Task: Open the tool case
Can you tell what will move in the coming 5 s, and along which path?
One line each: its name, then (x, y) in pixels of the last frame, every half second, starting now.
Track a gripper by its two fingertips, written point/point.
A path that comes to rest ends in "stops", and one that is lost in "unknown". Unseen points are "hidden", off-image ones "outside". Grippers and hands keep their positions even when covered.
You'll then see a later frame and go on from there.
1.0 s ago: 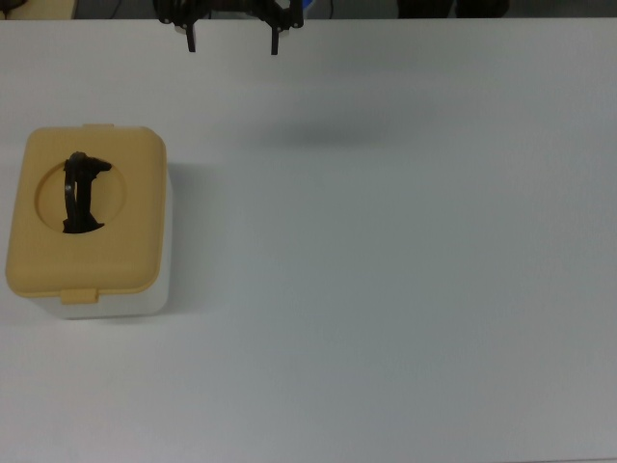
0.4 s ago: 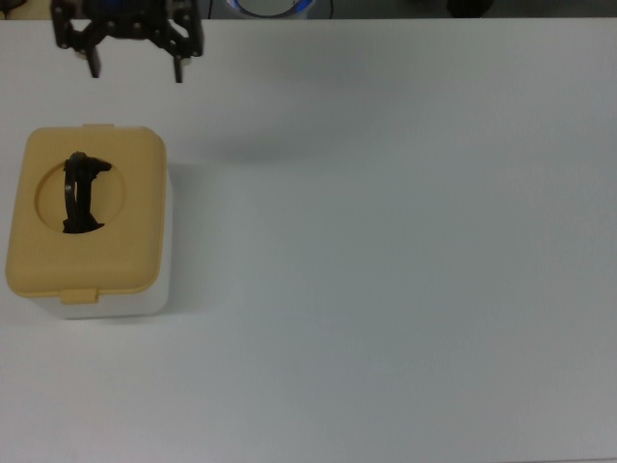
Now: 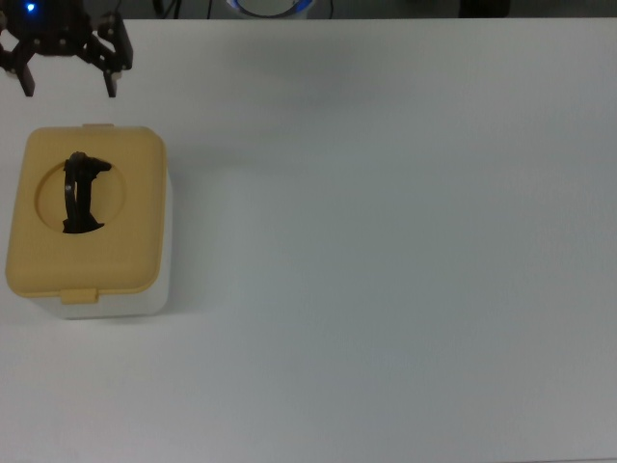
yellow case lid with black handle: (87, 210) (87, 210) (87, 210) (87, 210) (85, 208) (79, 205) (212, 210) (299, 204) (313, 218) (311, 235) (308, 241)
gripper: (34, 91)/(111, 93) (39, 156)/(112, 157) (60, 182)/(119, 182) (71, 184)/(94, 185) (69, 182)/(76, 182) (60, 176)/(67, 176) (195, 183)/(202, 182) (286, 183)/(292, 182) (310, 198)/(315, 197) (307, 217)/(312, 216) (282, 213)/(315, 209)

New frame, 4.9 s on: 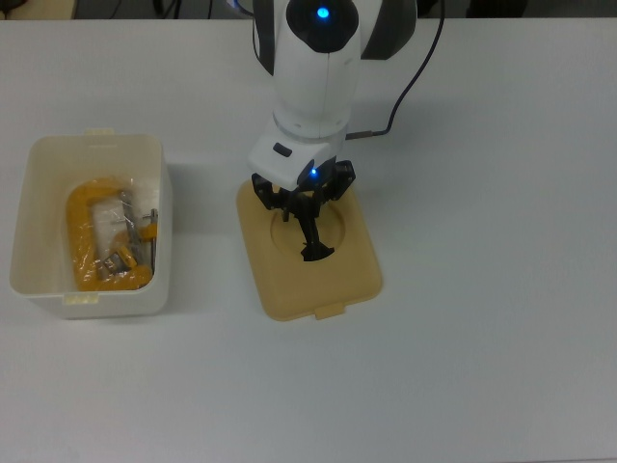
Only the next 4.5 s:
gripper: (289, 220)/(314, 216) (243, 143)/(307, 139) (182, 72)/(256, 73) (145, 27)/(222, 32) (137, 24)/(215, 30) (135, 31)/(212, 35) (137, 35)/(214, 38) (139, 37)/(215, 41) (140, 39)/(217, 42) (142, 45)/(217, 48)

